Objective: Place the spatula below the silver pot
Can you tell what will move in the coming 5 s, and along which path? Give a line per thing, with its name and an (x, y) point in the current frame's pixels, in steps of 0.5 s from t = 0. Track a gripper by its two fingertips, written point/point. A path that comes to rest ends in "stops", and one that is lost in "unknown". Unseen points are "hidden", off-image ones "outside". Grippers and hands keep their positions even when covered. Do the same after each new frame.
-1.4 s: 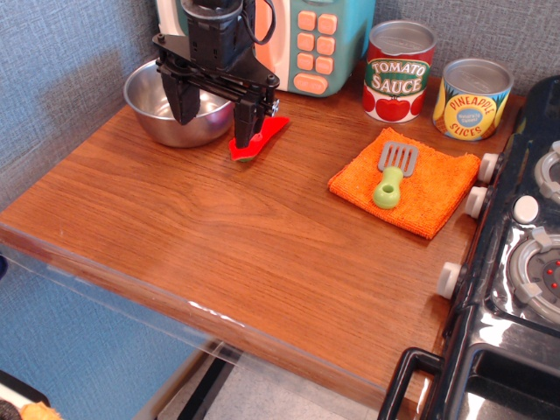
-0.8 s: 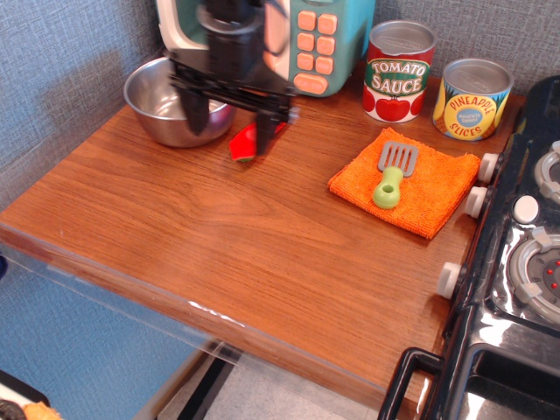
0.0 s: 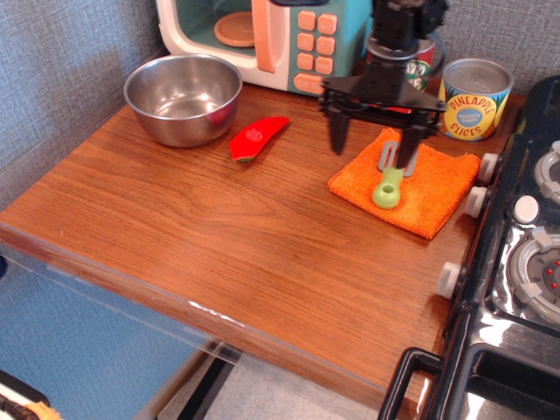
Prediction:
green-handled grey spatula: (394, 173) (394, 173) (394, 173) (390, 173) (386, 173) (298, 173) (209, 172) (121, 172) (105, 176) (108, 182) (111, 188)
black robot gripper: (337, 154)/(401, 168) (354, 158)/(418, 172) (352, 178)/(415, 193) (358, 184)/(405, 196) (365, 189)/(396, 199) (275, 187)/(303, 197) (184, 185)/(210, 195) (94, 183)/(117, 194) (82, 178)/(111, 191) (90, 172)/(128, 189) (98, 165)/(145, 186)

